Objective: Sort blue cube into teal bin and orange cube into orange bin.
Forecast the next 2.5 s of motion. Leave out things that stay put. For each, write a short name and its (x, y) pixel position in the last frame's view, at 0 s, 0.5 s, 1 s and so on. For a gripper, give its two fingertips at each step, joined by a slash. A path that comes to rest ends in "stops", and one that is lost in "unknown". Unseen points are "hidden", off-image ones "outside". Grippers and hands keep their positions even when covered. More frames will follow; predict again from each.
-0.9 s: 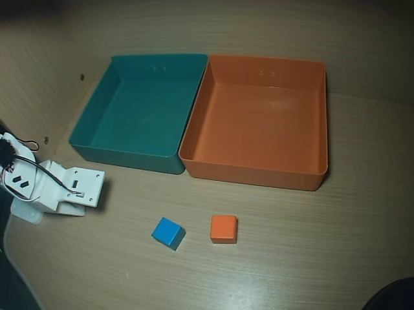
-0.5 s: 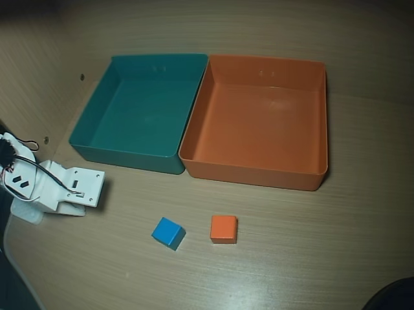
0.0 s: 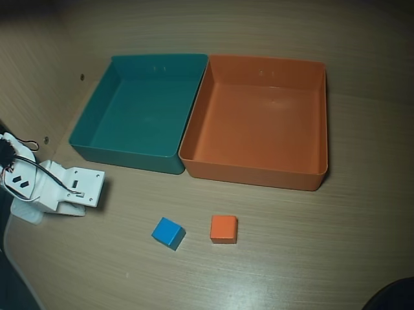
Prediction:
gripper: (83, 217)/(84, 216) (83, 217)/(84, 216) (83, 217)/(84, 216) (83, 217)/(84, 216) (83, 217)/(83, 216) (73, 215)/(83, 194)

